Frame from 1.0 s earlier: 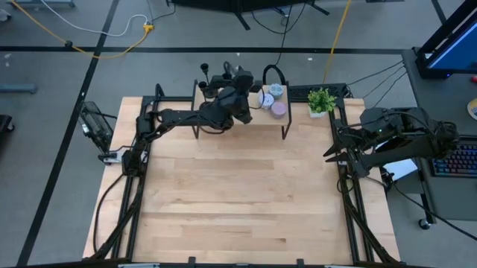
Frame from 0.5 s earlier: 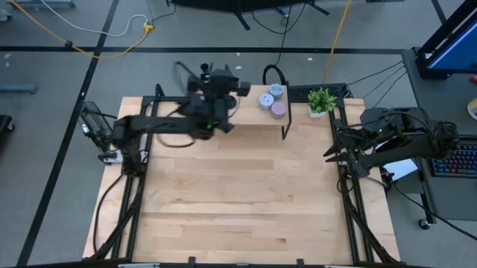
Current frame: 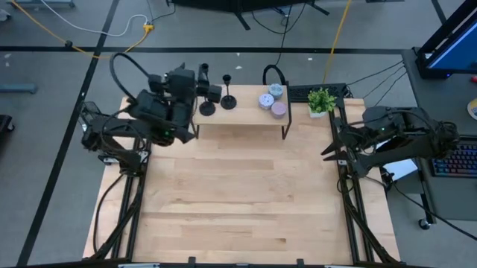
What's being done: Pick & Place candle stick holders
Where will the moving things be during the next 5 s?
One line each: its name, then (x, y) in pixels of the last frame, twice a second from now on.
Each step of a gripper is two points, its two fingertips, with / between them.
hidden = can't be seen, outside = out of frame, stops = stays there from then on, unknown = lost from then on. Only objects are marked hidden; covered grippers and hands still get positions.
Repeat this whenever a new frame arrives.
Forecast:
robot's left gripper: (186, 62)/(201, 65) (224, 85)/(236, 92) (245, 135)/(250, 145) (212, 143)/(214, 149) (177, 145)/(177, 148) (171, 146)/(172, 150) (176, 143)/(175, 147) (187, 155)/(186, 160) stops
robot's right gripper: (323, 159)/(321, 155) (321, 159)/(320, 155) (320, 159)/(319, 154) (321, 158)/(319, 154) (321, 157)/(319, 153) (308, 170)/(307, 167) (326, 159)/(325, 156) (314, 162)/(312, 159) (301, 167)/(300, 163) stops

